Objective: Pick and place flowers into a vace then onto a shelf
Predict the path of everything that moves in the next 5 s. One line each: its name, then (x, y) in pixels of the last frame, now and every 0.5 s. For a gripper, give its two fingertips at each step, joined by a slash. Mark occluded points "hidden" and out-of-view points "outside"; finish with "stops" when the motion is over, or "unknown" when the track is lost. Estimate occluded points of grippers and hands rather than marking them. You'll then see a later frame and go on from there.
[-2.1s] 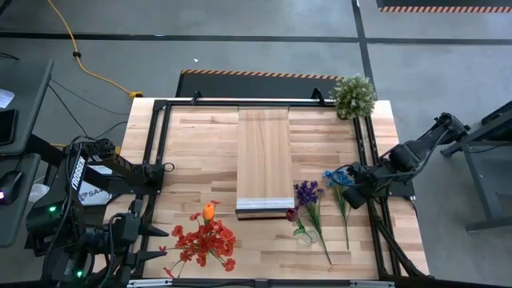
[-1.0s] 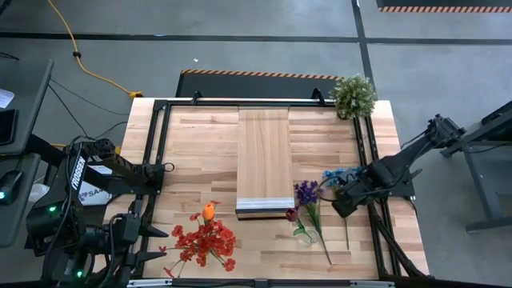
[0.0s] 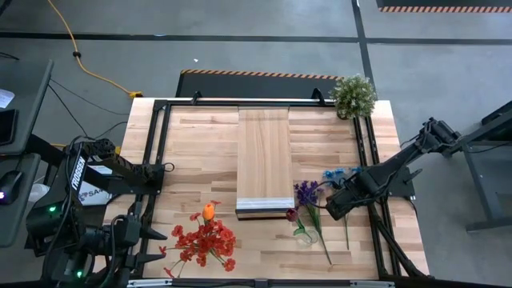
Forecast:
blue flower bunch: (342, 194) (342, 194) (342, 194) (342, 194) (342, 194) (341, 191) (337, 190) (336, 182) (334, 173) (332, 163) (329, 152)
robot's right gripper: (342, 208)/(351, 201) (346, 208)/(356, 202) (343, 218)/(351, 213) (342, 217)/(350, 213) (341, 217)/(349, 213) (346, 213)/(348, 212) (347, 213)/(347, 213) (345, 208)/(346, 208) (341, 197)/(341, 197) (336, 186)/(336, 186) (327, 178)/(327, 178)

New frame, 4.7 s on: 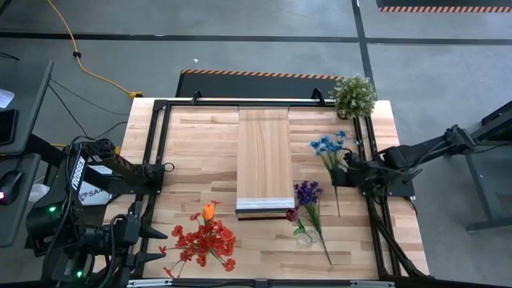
blue flower bunch: (330, 158) (328, 148) (329, 139) (340, 124) (348, 120) (349, 136) (348, 158) (342, 176) (338, 184) (333, 192) (327, 200)
robot's right gripper: (333, 184)/(333, 184) (325, 175)/(325, 175) (323, 165)/(323, 165) (324, 152)/(324, 152) (330, 154)/(330, 154) (332, 172)/(332, 172) (333, 194)/(333, 194) (331, 209)/(331, 209) (326, 217)/(326, 217) (322, 218)/(322, 218) (318, 222)/(318, 222)

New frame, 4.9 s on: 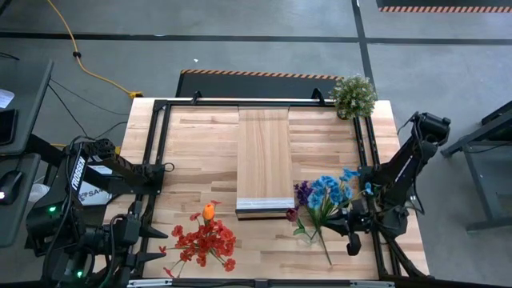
blue flower bunch: (328, 199) (325, 201) (323, 202) (322, 203) (322, 203) (321, 204) (318, 211) (319, 215) (322, 225) stops
robot's right gripper: (319, 222)/(319, 222) (317, 224)/(317, 223) (317, 226)/(317, 225) (317, 229)/(317, 228) (317, 229)/(317, 228) (317, 229)/(317, 228) (318, 236)/(317, 231) (318, 236)/(317, 231) (320, 243)/(318, 238) stops

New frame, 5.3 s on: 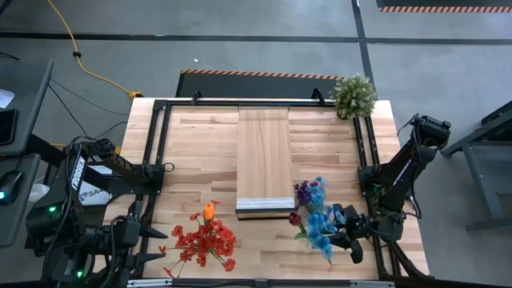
blue flower bunch: (319, 223) (308, 222) (310, 231) (314, 233) (314, 234) (314, 233) (314, 233) (314, 232) stops
robot's right gripper: (320, 241)/(318, 235) (320, 241)/(317, 232) (324, 252)/(319, 241) (333, 254)/(327, 243) (340, 263)/(332, 253) (346, 265)/(338, 256) (353, 264)/(345, 255) (363, 265)/(354, 255) (369, 259)/(360, 248) (368, 249)/(360, 237) (366, 224)/(361, 210)

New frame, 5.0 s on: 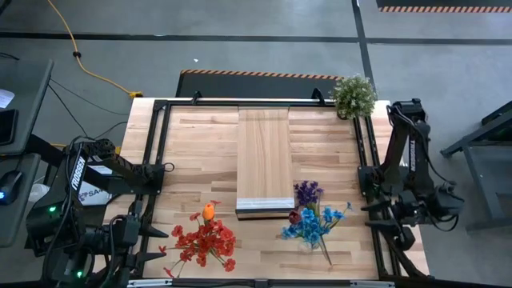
robot's right gripper: (366, 224)/(361, 210) (363, 201)/(358, 190) (363, 195)/(358, 185) (363, 196)/(358, 182) (364, 166)/(363, 151) (369, 130)/(370, 117) (370, 114)/(374, 102) (378, 100)/(385, 90) (395, 86)/(404, 81) (409, 82)/(419, 80) (407, 84)/(417, 81)

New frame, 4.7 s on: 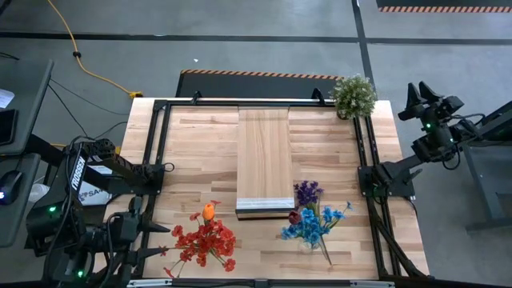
robot's right gripper: (410, 83)/(420, 80) (404, 85)/(415, 81) (385, 93)/(393, 86) (382, 94)/(391, 87) (389, 92)/(397, 83) (389, 83)/(399, 72) (382, 86)/(393, 73) (375, 93)/(385, 81) (364, 106)/(375, 94) (357, 130)/(366, 116) (373, 137)/(378, 117)

